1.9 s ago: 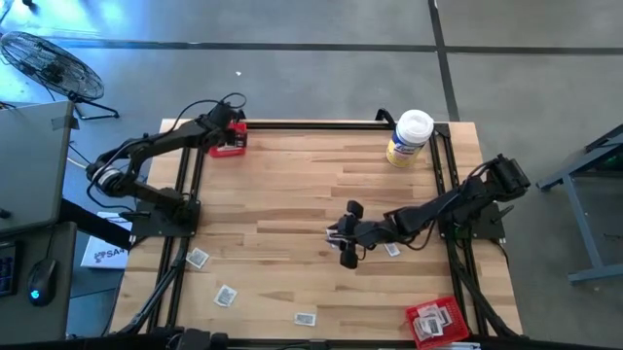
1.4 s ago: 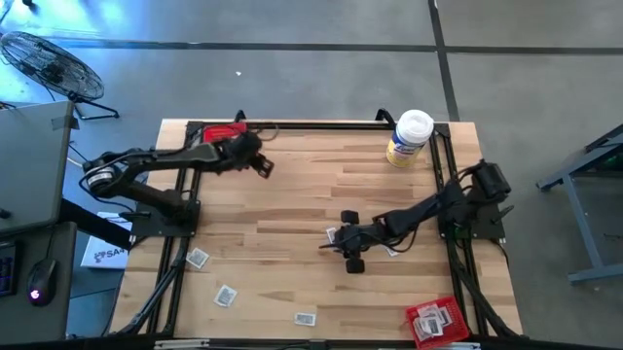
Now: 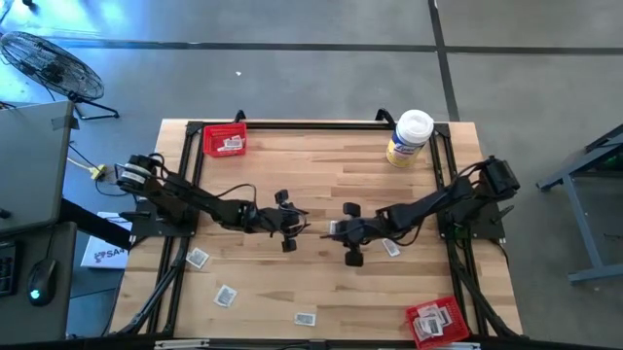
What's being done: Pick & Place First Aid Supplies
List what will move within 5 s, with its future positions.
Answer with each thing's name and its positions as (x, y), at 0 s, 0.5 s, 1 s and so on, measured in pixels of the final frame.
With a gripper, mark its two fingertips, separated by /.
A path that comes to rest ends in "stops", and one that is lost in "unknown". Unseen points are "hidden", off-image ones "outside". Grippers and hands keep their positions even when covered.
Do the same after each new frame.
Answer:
robot's left gripper: (309, 215)/(311, 225) (311, 215)/(312, 225) (315, 224)/(315, 234) (320, 229)/(319, 239) (324, 228)/(323, 237) (321, 232)/(321, 232) (304, 196)/(304, 196) (244, 133)/(244, 133) (229, 134)/(229, 134) (229, 140)/(234, 137) (225, 137)/(233, 135)
robot's right gripper: (333, 240)/(333, 238) (335, 241)/(335, 235) (336, 234)/(336, 234) (330, 236)/(330, 236) (319, 236)/(319, 236) (319, 236)/(319, 234) (321, 234)/(323, 224) (329, 241)/(331, 232) (337, 250)/(338, 241) (338, 248)/(340, 238) (382, 250)/(387, 243)

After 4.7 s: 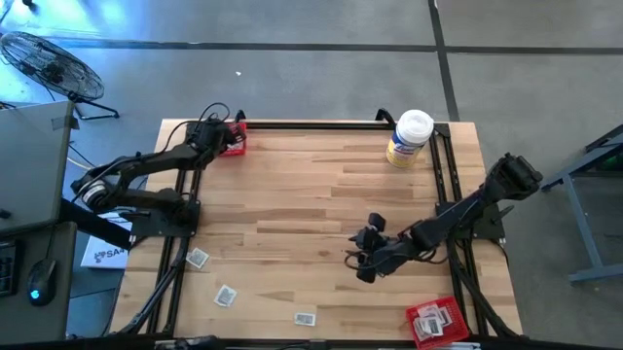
robot's left gripper: (226, 135)/(233, 132) (244, 144)/(251, 144) (263, 170)/(269, 174) (265, 183)/(271, 188) (268, 187)/(274, 192) (268, 187)/(275, 192) (272, 188)/(279, 193) (276, 191)/(282, 196) stops
robot's right gripper: (346, 251)/(349, 241) (396, 254)/(401, 248) (397, 252)/(403, 249) (397, 254)/(404, 252) (396, 256)/(403, 254) (395, 257)/(402, 256) (389, 257)/(394, 256) (373, 263)/(376, 259) (389, 259)/(389, 253) stops

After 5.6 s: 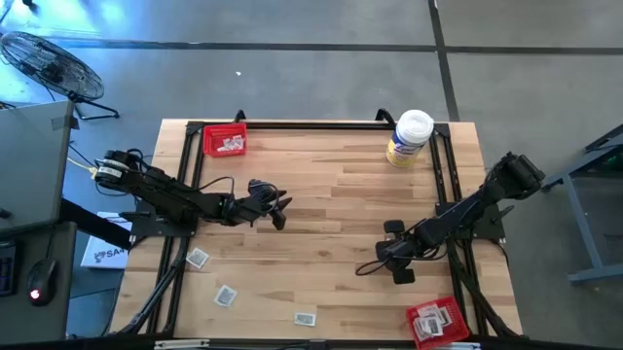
robot's left gripper: (288, 193)/(293, 198) (288, 193)/(293, 199) (288, 193)/(293, 199) (288, 193)/(293, 199) (288, 192)/(293, 198) (288, 193)/(293, 199) (288, 193)/(293, 199) (304, 205)/(307, 212) (341, 230)/(341, 240) (349, 240)/(347, 249) (349, 241)/(347, 248)
robot's right gripper: (389, 254)/(389, 254) (382, 254)/(382, 254) (390, 257)/(389, 250) (385, 257)/(384, 252) (385, 257)/(384, 252) (383, 258)/(381, 252) (380, 251)/(380, 250) (370, 253)/(370, 253) (352, 253)/(352, 253) (346, 248)/(346, 248) (343, 246)/(343, 246)

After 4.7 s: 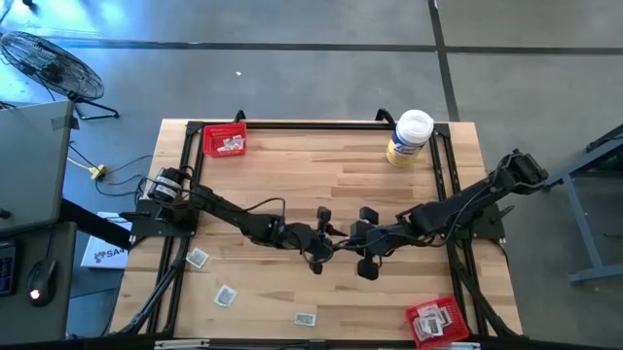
small white packet: (343, 243) (341, 242) (336, 242) hidden hidden hidden (233, 141) hidden (233, 141) stops
robot's left gripper: (349, 237)/(347, 247) (348, 243)/(348, 244) (336, 240)/(336, 240) (295, 192)/(295, 192) (240, 138)/(240, 138) (237, 139)/(237, 139) (226, 133)/(232, 133) (233, 141)/(241, 145) (270, 238)/(272, 247) (297, 302)/(295, 314) (305, 309)/(303, 320)
robot's right gripper: (345, 247)/(345, 247) (343, 245)/(343, 245) (340, 249)/(340, 241) (346, 258)/(346, 245) (346, 263)/(346, 251) (342, 268)/(342, 256) (342, 270)/(343, 259) (343, 270)/(342, 258) (342, 268)/(341, 256) (340, 266)/(340, 254) (343, 274)/(343, 261)

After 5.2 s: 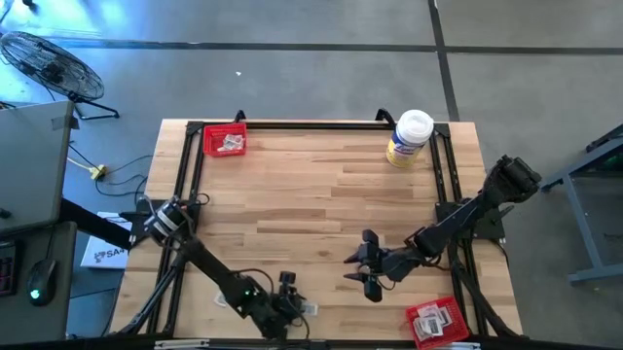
small white packet: (308, 309) (315, 252) (312, 234) (312, 235) (313, 234) (313, 232) (309, 214) (303, 199) hidden hidden hidden
robot's left gripper: (306, 299)/(304, 309) (306, 244)/(308, 253) (310, 230)/(312, 240) (306, 239)/(307, 248) (309, 236)/(307, 245) (310, 232)/(309, 238) (308, 227)/(308, 227) (280, 178)/(280, 178) (234, 136)/(234, 136) (225, 138)/(230, 139) (247, 171)/(253, 177)
robot's right gripper: (344, 276)/(344, 264) (344, 277)/(344, 265) (344, 272)/(345, 260) (341, 264)/(341, 252) (339, 261)/(340, 248) (338, 258)/(340, 246) (338, 261)/(340, 249) (340, 264)/(341, 253) (339, 263)/(341, 251) (338, 264)/(340, 253) (335, 253)/(338, 242)

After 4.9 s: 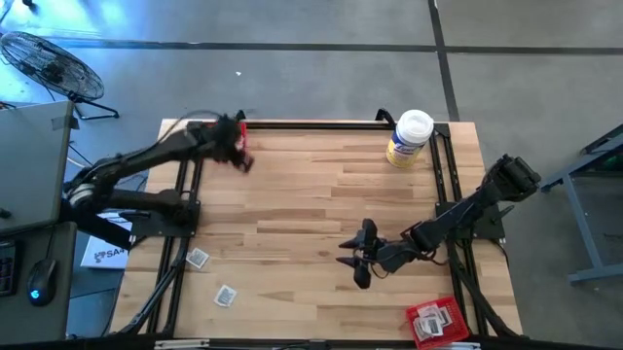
robot's left gripper: (238, 153)/(246, 158) (231, 236)/(233, 245) (204, 249)/(207, 258) (216, 256)/(218, 265) (206, 253)/(209, 262) (199, 249)/(203, 258) (247, 260)/(248, 270) (213, 245)/(213, 254) (219, 248)/(217, 253) (218, 250)/(217, 255) (204, 239)/(204, 243)
robot's right gripper: (337, 259)/(339, 248) (330, 240)/(333, 229) stops

